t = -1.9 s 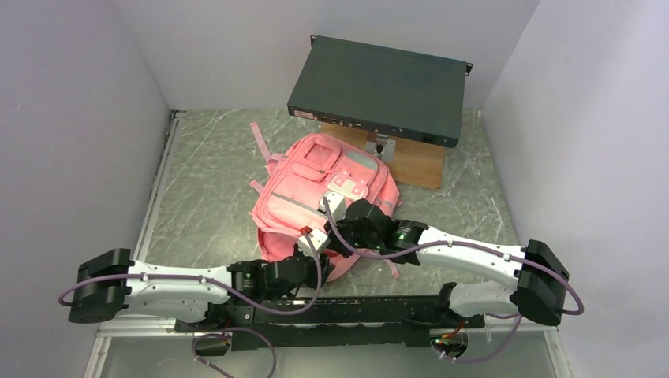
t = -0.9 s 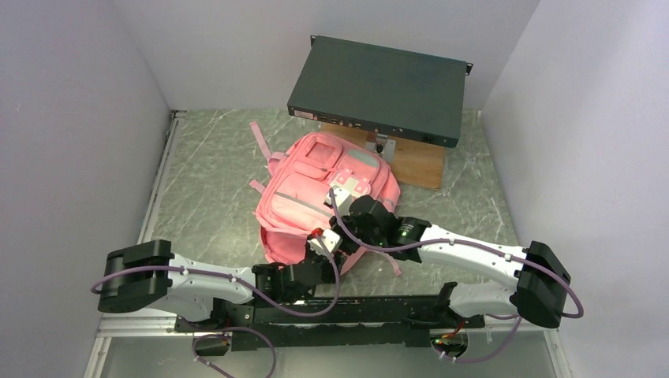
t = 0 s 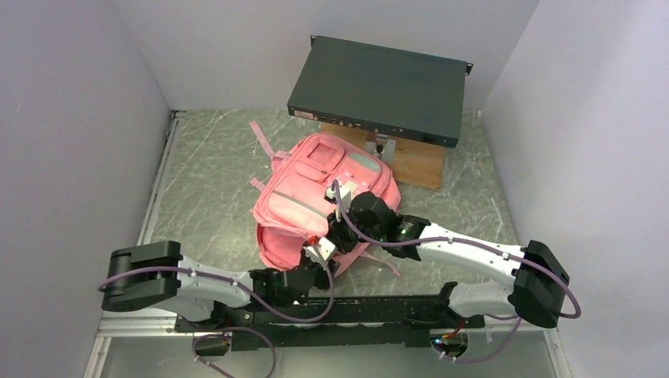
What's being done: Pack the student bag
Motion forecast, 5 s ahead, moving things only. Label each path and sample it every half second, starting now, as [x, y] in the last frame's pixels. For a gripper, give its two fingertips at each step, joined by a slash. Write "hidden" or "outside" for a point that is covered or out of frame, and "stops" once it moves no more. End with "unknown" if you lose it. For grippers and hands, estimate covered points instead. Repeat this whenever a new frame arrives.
robot's left gripper: [327, 253]/[340, 263] [334, 257]/[334, 257] [338, 262]/[338, 262] [339, 263]/[341, 265] [338, 261]/[344, 264] [336, 258]/[344, 260] [336, 257]/[339, 257] [333, 255]/[335, 255] [333, 254]/[333, 254] [328, 253]/[328, 253] [303, 258]/[304, 258]
robot's right gripper: [323, 243]/[323, 243] [320, 247]/[332, 238] [338, 256]/[356, 254] [344, 255]/[346, 255] [343, 254]/[343, 254] [342, 255]/[342, 255] [343, 253]/[344, 253] [348, 251]/[358, 254] [344, 246]/[358, 253] [349, 247]/[350, 247] [358, 246]/[358, 246]

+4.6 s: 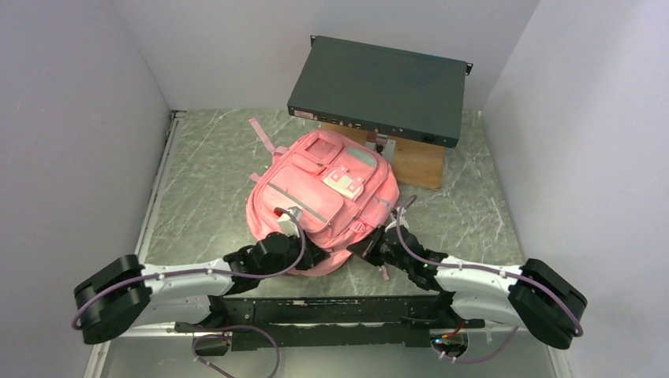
pink backpack: [321, 202] [325, 202] [329, 202] [331, 203] [332, 203] [338, 203] [346, 207] [348, 210] [351, 211] [356, 210] [358, 210]
robot's left gripper: [327, 253]/[328, 253] [302, 259]/[302, 259] [280, 252]/[281, 252] [287, 248]/[288, 248] [286, 247]/[286, 247] [282, 242]/[282, 242] [270, 228]/[271, 228] [263, 213]/[263, 213] [283, 240]/[294, 239] [293, 240]/[305, 249] [307, 252]/[317, 262]
robot's right gripper: [350, 247]/[350, 247] [358, 246]/[358, 246] [373, 243]/[376, 244] [312, 254]/[329, 236] [301, 254]/[310, 241] [323, 254]/[323, 253] [345, 255]/[346, 255] [354, 261]/[354, 260] [363, 257]/[364, 256] [387, 243]/[388, 243] [391, 242]/[392, 242]

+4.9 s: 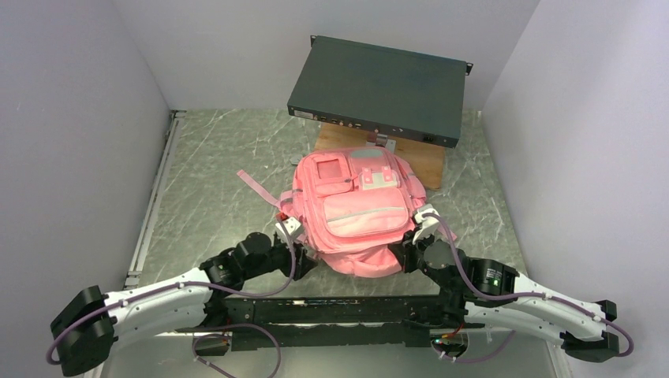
pink backpack: [358, 210] [358, 210] [358, 210] [358, 210] [357, 211] [348, 206] [333, 204] [322, 201] [310, 193] [284, 172] [257, 147]
robot's left gripper: [307, 251]/[317, 262] [312, 249]/[316, 252] [315, 249]/[322, 256] [320, 247]/[320, 247] [302, 243]/[303, 243] [277, 222]/[297, 229] [278, 201]/[294, 210] [278, 224]/[295, 204] [285, 202]/[286, 202] [268, 123]/[271, 123] [248, 84]/[250, 83]
robot's right gripper: [391, 242]/[392, 242] [392, 242]/[392, 242] [392, 242]/[392, 241] [391, 241]/[392, 241] [394, 241]/[394, 241] [366, 227]/[367, 227] [316, 187]/[317, 187] [305, 191]/[305, 190] [302, 193]/[306, 188] [329, 183]/[361, 160] [329, 195]/[361, 174]

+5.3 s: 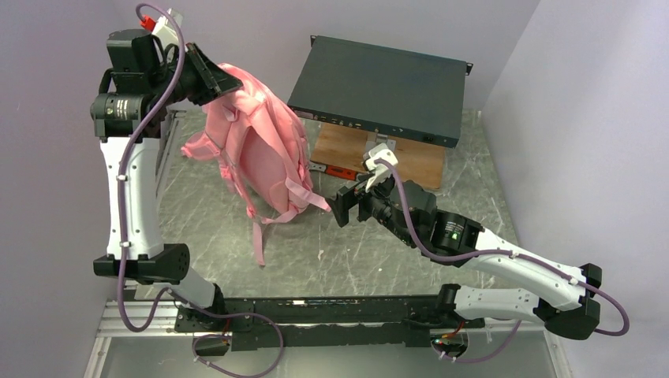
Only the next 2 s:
pink backpack: [257, 144] [254, 157] stops
robot's left gripper: [238, 82]/[240, 81] [233, 107]/[247, 103] [199, 103]/[231, 99] [176, 109]/[213, 108] [142, 129]/[189, 144]
robot's right gripper: [327, 196]/[358, 177] [325, 200]/[356, 181] [325, 200]/[355, 182] [336, 196]/[368, 179] [443, 163]/[480, 159]

